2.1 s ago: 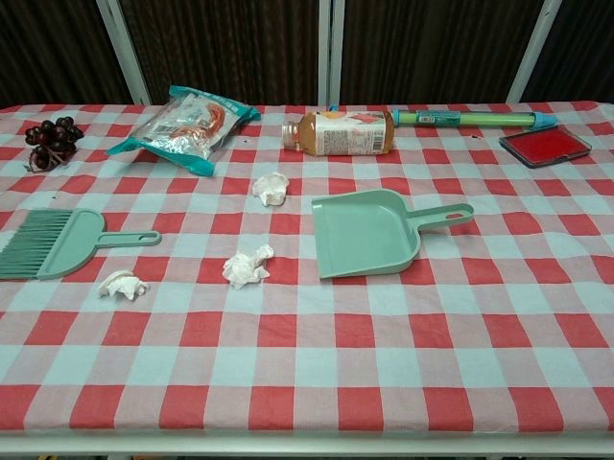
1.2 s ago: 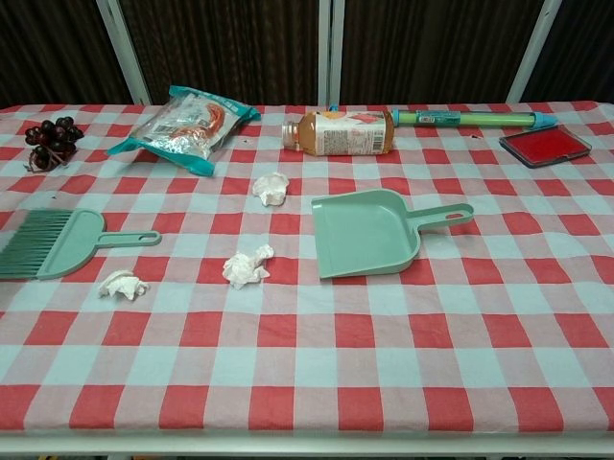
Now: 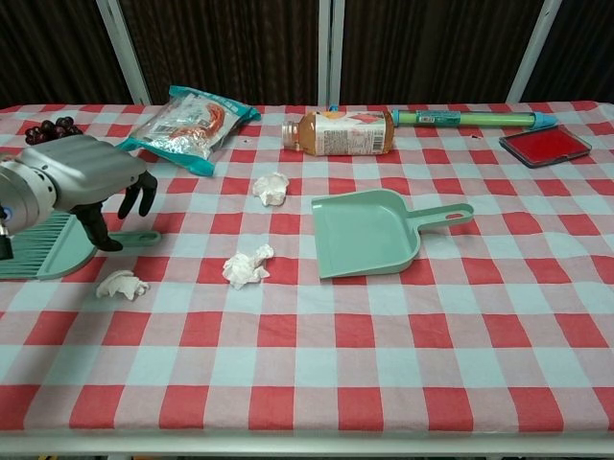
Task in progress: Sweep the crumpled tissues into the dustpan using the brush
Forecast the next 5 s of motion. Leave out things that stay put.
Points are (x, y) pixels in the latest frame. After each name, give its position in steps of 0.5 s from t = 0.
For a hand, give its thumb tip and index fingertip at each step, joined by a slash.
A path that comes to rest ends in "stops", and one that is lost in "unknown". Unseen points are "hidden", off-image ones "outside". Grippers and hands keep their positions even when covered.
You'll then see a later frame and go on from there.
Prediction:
green hand brush: (65, 243) (65, 243) (65, 244) (66, 239) (60, 199) (47, 172) (42, 175) (42, 181) (41, 188) (38, 197) (63, 238)
green dustpan: (377, 232) (377, 232) (377, 232) (377, 232) (377, 232) (377, 232) (377, 232) (377, 232) (375, 220) (373, 200) (375, 223)
left: (121, 247)/(143, 214) (114, 249)/(132, 219) (114, 253)/(128, 229) (117, 241)/(127, 220) (109, 192)/(117, 168) (91, 161)/(92, 138) (83, 164)/(81, 141) (83, 169)/(81, 147) (81, 175)/(79, 154) (77, 182)/(75, 162) (101, 216)/(97, 197)
right: outside outside outside outside outside (504, 220)/(473, 177) (472, 224)/(448, 189) (443, 227)/(424, 203) (438, 214)/(420, 193) (438, 191)/(420, 170) (437, 207)/(419, 189)

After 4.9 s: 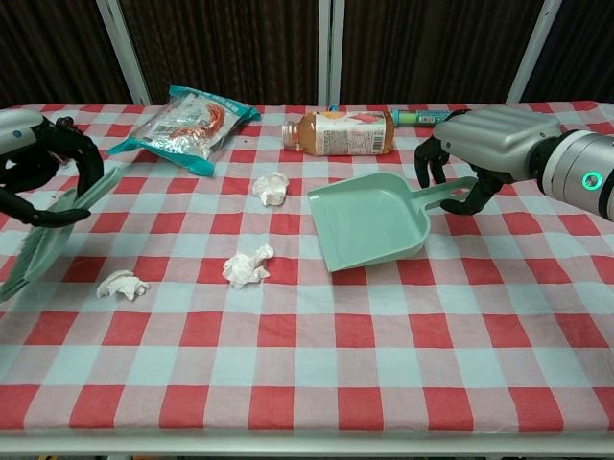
green hand brush: (49, 235) (117, 250) (178, 246) (230, 234) (268, 210) (255, 164) (234, 151) (252, 160) (297, 173) (325, 177) (306, 173)
green dustpan: (380, 219) (356, 236) (335, 249) (324, 251) (327, 245) (349, 217) (365, 206) (364, 207) (353, 208) (348, 211) (361, 220)
crumpled white tissue: (123, 285) (125, 285) (177, 279) (226, 271) (268, 257) (286, 240) (274, 247) (277, 250) (288, 255) (309, 266) (316, 278)
crumpled white tissue: (248, 267) (248, 267) (247, 266) (257, 263) (297, 246) (327, 214) (345, 204) (344, 205) (341, 208) (353, 212) (373, 220)
crumpled white tissue: (272, 189) (272, 189) (272, 189) (272, 189) (272, 189) (272, 189) (272, 189) (273, 189) (298, 195) (332, 204) (345, 213)
left: (88, 213)/(84, 194) (150, 230)/(146, 211) (209, 224)/(204, 206) (260, 209)/(253, 193) (295, 182)/(287, 168) (275, 125)/(266, 114) (254, 116)/(243, 107) (273, 126)/(263, 116) (320, 137)/(310, 126) (348, 136)/(337, 126) (327, 130)/(317, 120)
right: (442, 204)/(424, 186) (418, 218)/(400, 201) (396, 228)/(378, 211) (384, 231)/(366, 213) (387, 230)/(371, 212) (409, 208)/(395, 190) (423, 199)/(409, 181) (419, 199)/(406, 180) (406, 201)/(394, 183) (402, 202)/(389, 185) (418, 206)/(403, 190)

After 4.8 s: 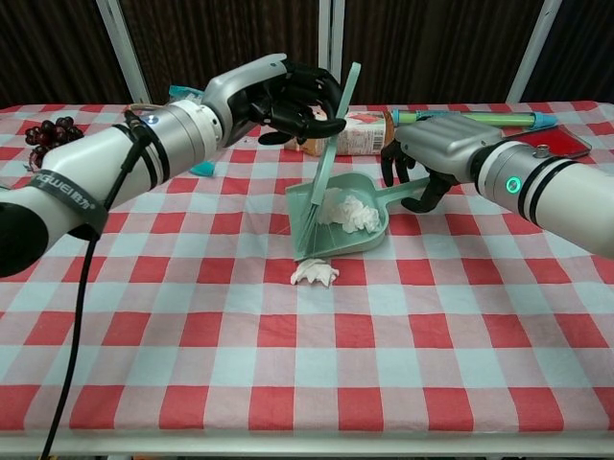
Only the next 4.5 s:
green hand brush: (323, 169) (280, 179) (285, 219) (315, 223) (331, 204) (297, 176) (215, 152) (135, 189) (113, 232) (120, 251)
green dustpan: (346, 214) (382, 230) (385, 245) (363, 248) (335, 246) (321, 231) (322, 218) stops
crumpled white tissue: (315, 272) (318, 287) (318, 287) (321, 284) (333, 267) (315, 247) (296, 236) stops
crumpled white tissue: (358, 215) (395, 229) (398, 241) (377, 244) (357, 242) (339, 230) (334, 220) stops
crumpled white tissue: (330, 206) (367, 222) (371, 236) (352, 239) (340, 235) (304, 217) (275, 200) (282, 202) stops
left: (344, 123)/(334, 113) (301, 140)/(291, 129) (308, 181)/(296, 171) (340, 187)/(327, 176) (355, 165)/(342, 156) (319, 137)/(306, 127) (238, 121)/(226, 110) (174, 172)/(174, 151) (129, 193)/(151, 148) outside
right: (403, 202)/(389, 185) (441, 212)/(424, 196) (447, 221)/(426, 205) (426, 226)/(406, 208) (395, 227)/(379, 209) (381, 219)/(376, 207) (383, 215)/(387, 207) (420, 199)/(407, 149) (518, 162)/(493, 73) outside

